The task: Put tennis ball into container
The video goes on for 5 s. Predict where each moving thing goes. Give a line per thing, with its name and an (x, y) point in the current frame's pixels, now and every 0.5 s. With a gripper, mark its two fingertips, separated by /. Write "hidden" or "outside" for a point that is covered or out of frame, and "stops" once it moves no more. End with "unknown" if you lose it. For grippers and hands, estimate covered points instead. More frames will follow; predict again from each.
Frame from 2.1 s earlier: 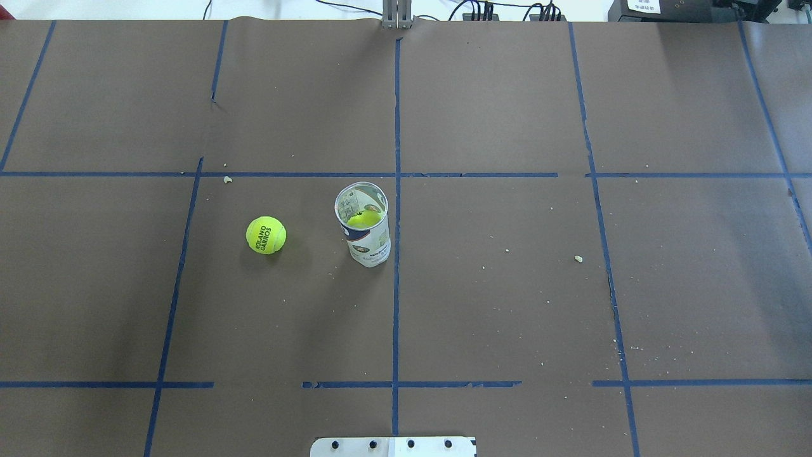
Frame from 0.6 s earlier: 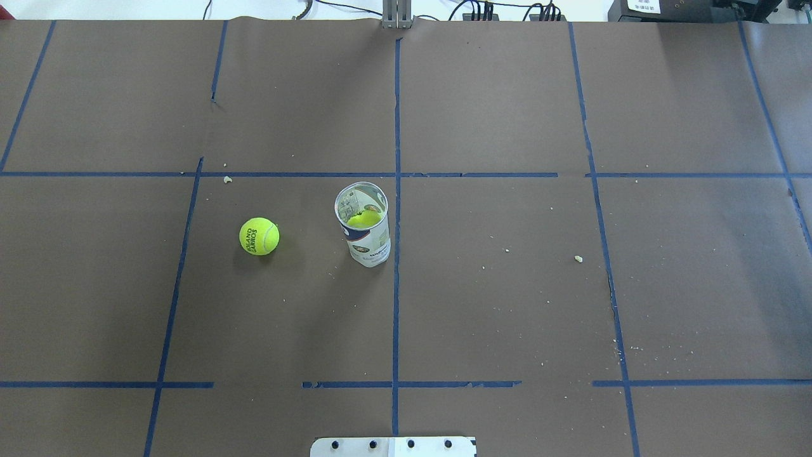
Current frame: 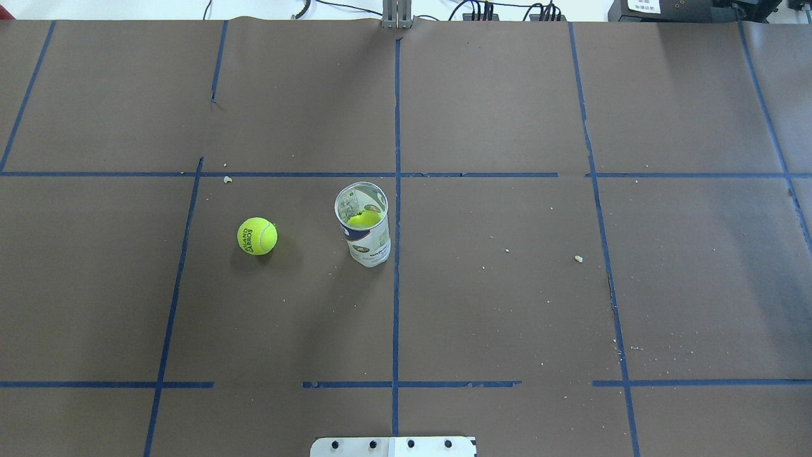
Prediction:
yellow tennis ball: (258, 236) (258, 236) (258, 236) (258, 236) (258, 236) (258, 236) (258, 236) (258, 236) (235, 212) (188, 156) (270, 163)
robot's left gripper: outside outside/(15, 149) (71, 156)/(127, 160) (174, 193)/(227, 195) (219, 225)/(268, 226) (227, 236)/(275, 239) (232, 236)/(277, 238) (241, 237)/(274, 239) (204, 191)/(241, 193) (167, 161)/(213, 159) (258, 176)/(305, 165)

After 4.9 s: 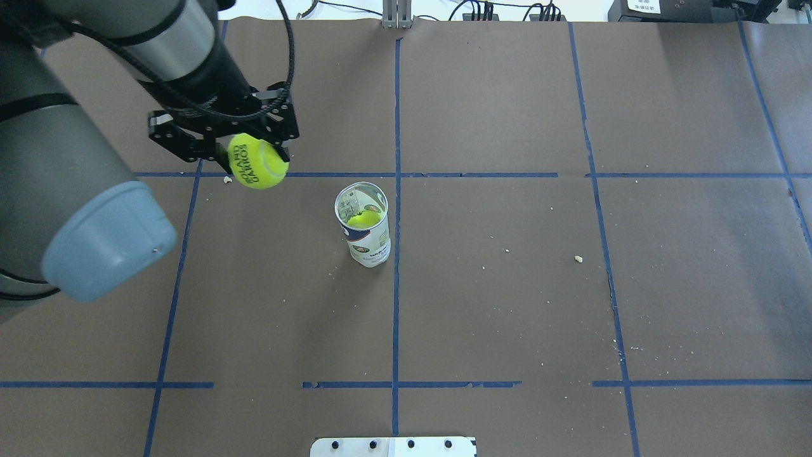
yellow tennis ball: (259, 160) (319, 178) (336, 189) (348, 199) (359, 209) stops
robot's left gripper: (235, 169)/(283, 159) (311, 189)/(355, 178) (329, 199)/(372, 189) (336, 199)/(377, 189) (330, 197)/(384, 185) (316, 196)/(379, 182) (217, 132)/(281, 127) (80, 96)/(139, 110) outside outside outside

